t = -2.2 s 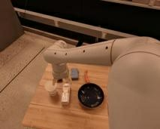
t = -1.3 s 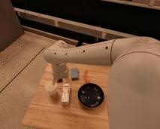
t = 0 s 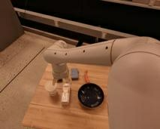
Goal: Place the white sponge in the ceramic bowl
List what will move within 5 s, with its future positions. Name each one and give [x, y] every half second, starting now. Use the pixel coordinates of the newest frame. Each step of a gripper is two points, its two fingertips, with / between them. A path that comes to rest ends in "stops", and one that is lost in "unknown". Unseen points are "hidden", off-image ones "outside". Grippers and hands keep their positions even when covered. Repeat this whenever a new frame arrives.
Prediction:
blue-grey sponge: [75, 74] [75, 74] [75, 74] [75, 74] [75, 74] [75, 74] [75, 74] [75, 74] [75, 74] [75, 74] [76, 69]
robot's right gripper: [56, 85]/[71, 84] [57, 77]/[72, 77] [73, 67]/[87, 69] [75, 66]/[88, 68] [77, 64]/[90, 66] [74, 66]/[87, 68] [72, 69]/[84, 69] [69, 70]/[81, 70] [68, 73]/[80, 73] [74, 74]/[77, 74] [76, 67]/[77, 67]

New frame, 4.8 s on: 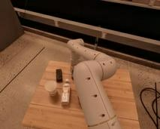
blue-grey sponge: [76, 74] [75, 62] [74, 68] [78, 75] [78, 76] [78, 76] [78, 76] [80, 77] [84, 87] [86, 93] [88, 96]
robot's right gripper: [76, 71]/[77, 71] [75, 61]/[76, 61] [76, 68]/[77, 68] [80, 73]/[81, 73] [80, 74]/[81, 74] [80, 74]/[81, 74] [80, 74]/[81, 74] [84, 75]/[85, 75] [88, 86]/[89, 86] [89, 94]/[90, 95] [90, 94]/[94, 95]

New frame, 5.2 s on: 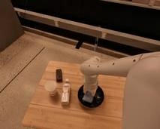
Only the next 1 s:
robot's right gripper: [86, 93]/[95, 95] [81, 90]/[98, 95] [81, 90]/[98, 95]

